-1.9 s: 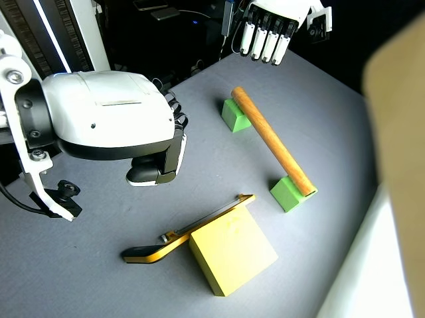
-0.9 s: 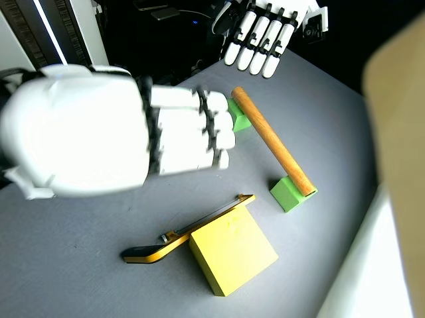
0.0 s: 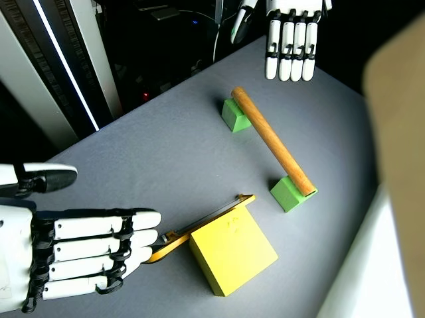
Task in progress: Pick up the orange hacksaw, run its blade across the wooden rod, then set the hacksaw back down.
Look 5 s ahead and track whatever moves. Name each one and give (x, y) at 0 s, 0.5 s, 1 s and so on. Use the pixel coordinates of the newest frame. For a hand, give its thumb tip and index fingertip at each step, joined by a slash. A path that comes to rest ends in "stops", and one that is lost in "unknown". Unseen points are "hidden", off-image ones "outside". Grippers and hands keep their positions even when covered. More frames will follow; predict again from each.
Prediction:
left robot hand: (77, 173)/(161, 217) (72, 195)/(143, 254) (71, 211)/(142, 264) (67, 232)/(136, 282) (93, 240)/(155, 289) (116, 238)/(173, 285) (137, 229)/(192, 275) (153, 222)/(207, 267) (152, 219)/(205, 265) stops
right robot hand: (233, 43)/(270, 79) (234, 34)/(274, 68) (207, 26)/(236, 64) (201, 37)/(230, 78) (201, 50)/(229, 91) (203, 58)/(230, 98) (205, 62)/(232, 102) (207, 66)/(234, 105) stops

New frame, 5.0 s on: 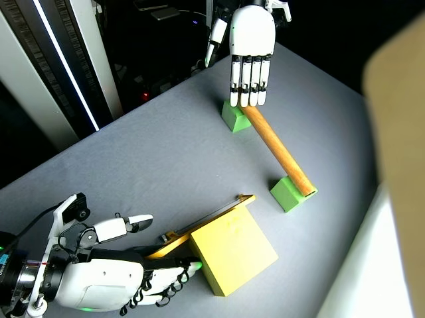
orange hacksaw with black handle: (183, 233) (183, 233) (177, 212) (174, 201) (183, 184) (212, 180) (232, 171) (241, 163) (245, 156) (259, 140) (266, 129)
left robot hand: (153, 218)/(202, 264) (160, 227)/(200, 262) (169, 223)/(179, 222) (167, 206)/(179, 205) (174, 185)/(187, 187) (199, 178)/(212, 184) (220, 170)/(232, 175) (230, 160)/(241, 165) (231, 154)/(242, 158) (245, 138)/(258, 141) (253, 127)/(267, 130)

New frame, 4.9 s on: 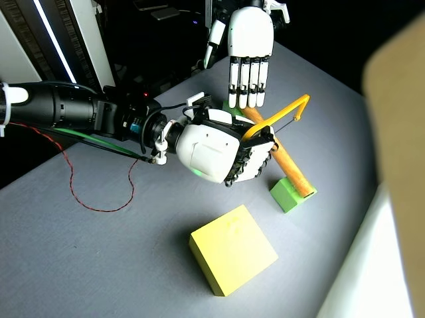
orange hacksaw with black handle: (269, 127) (255, 138) (235, 153) (218, 163) (188, 182) (178, 182) (184, 194) (186, 216) (186, 221) stops
left robot hand: (257, 125)/(271, 127) (239, 139)/(253, 142) (216, 156)/(230, 160) (211, 154)/(226, 160) (175, 174)/(187, 181) (164, 176)/(174, 184) (156, 187)/(172, 206) (154, 169)/(170, 247) (163, 98)/(213, 160) (140, 93)/(185, 125) (105, 147)/(131, 150)
right robot hand: (205, 68)/(232, 107) (205, 68)/(232, 108) (205, 68)/(232, 108) (205, 68)/(232, 108) (205, 68)/(232, 108) (205, 69)/(231, 108) (205, 69)/(231, 108) (205, 69)/(231, 108) (207, 68)/(232, 108) (203, 60)/(222, 99) (204, 41)/(207, 66)

